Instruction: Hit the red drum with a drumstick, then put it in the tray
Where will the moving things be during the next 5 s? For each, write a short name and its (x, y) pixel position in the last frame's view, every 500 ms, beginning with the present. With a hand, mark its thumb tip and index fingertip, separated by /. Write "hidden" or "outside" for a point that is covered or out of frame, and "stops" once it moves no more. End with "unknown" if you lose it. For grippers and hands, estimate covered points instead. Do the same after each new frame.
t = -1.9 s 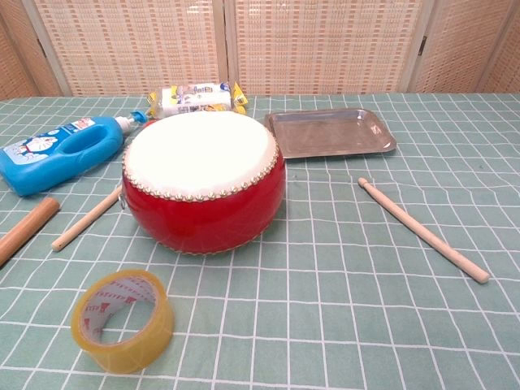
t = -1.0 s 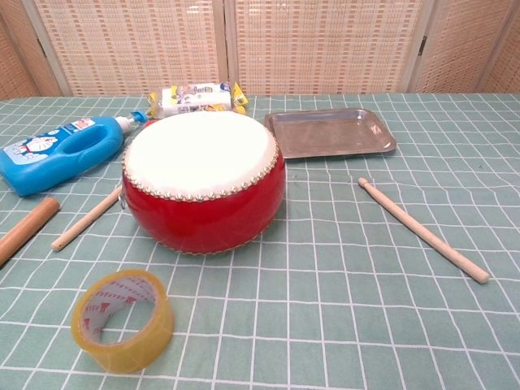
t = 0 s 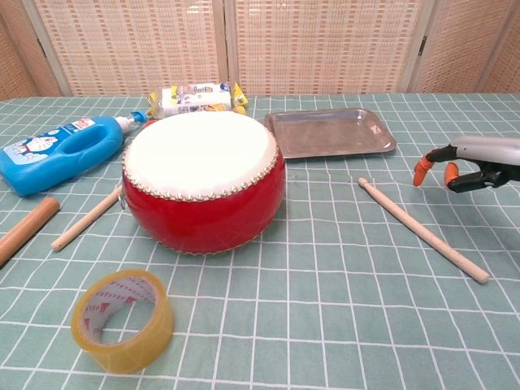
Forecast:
light wooden drumstick: (422, 229) (413, 227) (394, 228) (375, 231) (375, 231) (375, 230) (371, 222) (376, 177) (399, 130) (393, 129) (381, 136)
right robot hand: (451, 165)/(416, 184) (419, 179)/(389, 198) (385, 195)/(361, 209) (363, 219)/(346, 211) (362, 234)/(351, 213) (362, 239)/(351, 222) (357, 231)/(350, 218) (366, 181)/(364, 168) (397, 122)/(399, 112) (395, 115)/(393, 110) (386, 129)/(376, 123)

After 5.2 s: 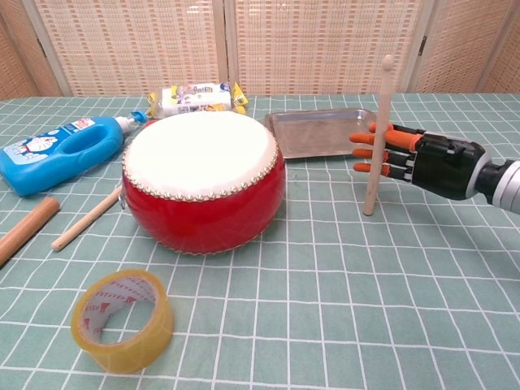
light wooden drumstick: (378, 136) (385, 138) (387, 141) (385, 149) (384, 163) (381, 130) (346, 87) (300, 67) (285, 76) (279, 75) (270, 72)
right robot hand: (384, 135)/(371, 128) (382, 145)/(368, 137) (367, 162)/(363, 154) (357, 172)/(364, 164) (346, 171)/(363, 165) (349, 148)/(373, 147) (337, 116)/(357, 108) (315, 94)/(321, 80) (291, 99)/(299, 87) (285, 99)/(293, 87) (279, 97)/(285, 85)

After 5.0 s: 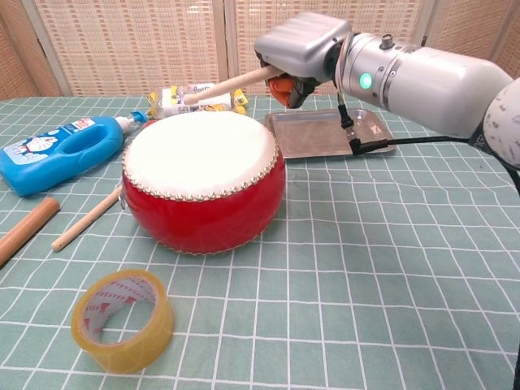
light wooden drumstick: (270, 72) (288, 97) (284, 89) (275, 73) (287, 88) (297, 99) (333, 60) (350, 82) (333, 110) (324, 141) (325, 142)
right robot hand: (279, 97)/(285, 85) (292, 119)/(300, 108) (289, 113)/(297, 101) (282, 99)/(290, 87) (290, 112)/(298, 100) (300, 121)/(308, 110) (337, 88)/(346, 76) (351, 104)/(358, 93) (339, 120)/(340, 104) (342, 123)/(333, 88) (356, 100)/(342, 58)

